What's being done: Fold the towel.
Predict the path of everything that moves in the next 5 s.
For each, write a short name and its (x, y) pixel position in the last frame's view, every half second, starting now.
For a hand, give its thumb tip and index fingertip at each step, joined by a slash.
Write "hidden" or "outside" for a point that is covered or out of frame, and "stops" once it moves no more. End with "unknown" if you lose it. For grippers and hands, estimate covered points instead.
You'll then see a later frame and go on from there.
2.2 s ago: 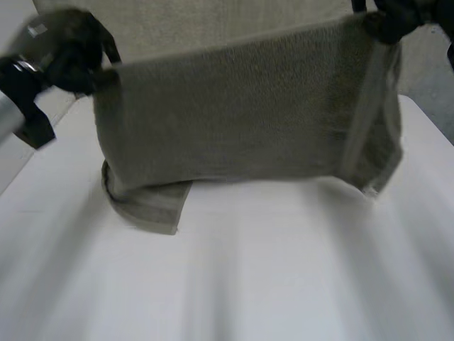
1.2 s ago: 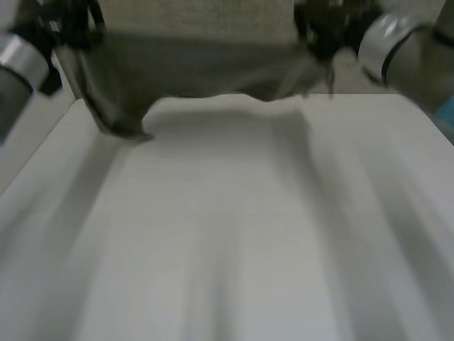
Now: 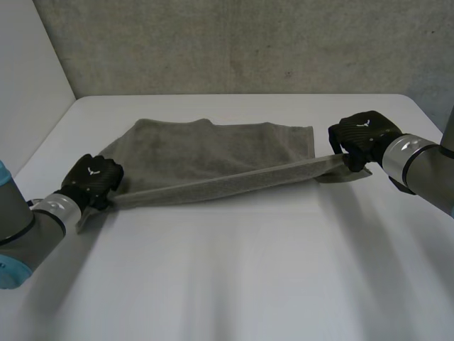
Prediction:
grey towel: (213, 163) (216, 158) (212, 134) (214, 103) (211, 97) (217, 157) (223, 161) (221, 168) (220, 176) stops
left robot hand: (106, 205)/(115, 189) (90, 192)/(97, 176) (49, 114)/(54, 97) (48, 77)/(54, 58) outside (79, 136)/(83, 125) (78, 129)/(84, 111) (96, 143)/(103, 114) (114, 157)/(121, 117) (109, 144)/(115, 93) (111, 153)/(115, 100)
right robot hand: (349, 165)/(338, 153) (356, 163)/(345, 152) (379, 101)/(365, 85) (383, 72)/(371, 55) outside (374, 123)/(359, 114) (380, 125)/(364, 111) (355, 135)/(342, 115) (329, 145)/(320, 118) (343, 170)/(323, 124) (350, 183)/(333, 147)

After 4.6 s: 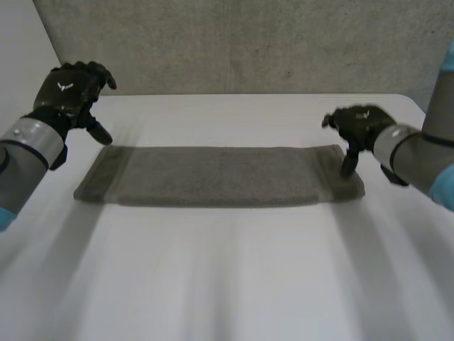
grey towel: (220, 176) (218, 176) (220, 177) (232, 180) (245, 183) (240, 186) (240, 186) (245, 191) (255, 204) (266, 216) (260, 218)
left robot hand: (109, 141)/(114, 88) (112, 156)/(116, 103) (114, 168)/(117, 115) (114, 168)/(117, 115) (113, 168)/(116, 116) (116, 171)/(119, 118) (123, 176)/(127, 123) (134, 176)/(140, 124) (143, 170)/(150, 115) (153, 163)/(161, 106) (172, 157)/(177, 99)
right robot hand: (345, 175)/(324, 126) (351, 185)/(335, 152) (342, 189)/(330, 168) (277, 168)/(263, 147) (213, 148)/(196, 126) (236, 187)/(216, 162) (311, 196)/(293, 173) (309, 214)/(294, 193) (303, 213)/(285, 189) (298, 211)/(277, 184) (253, 222)/(232, 190)

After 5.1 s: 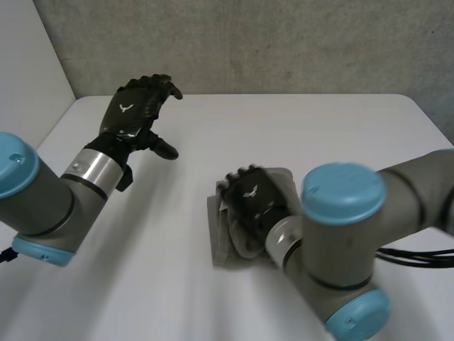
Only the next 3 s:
grey towel: (258, 217) (270, 220) (257, 224) (245, 227) (238, 230) (238, 232) (238, 234)
left robot hand: (176, 156)/(180, 97) (259, 212)/(275, 159) (208, 206)/(216, 154) (177, 203)/(180, 151) (182, 211)/(186, 160) (196, 228)/(204, 178) (211, 246)/(222, 196)
right robot hand: (243, 224)/(221, 192) (322, 214)/(307, 154) (277, 222)/(261, 182) (238, 238)/(218, 207) (228, 253)/(207, 216) (247, 253)/(232, 207) (266, 252)/(258, 197)

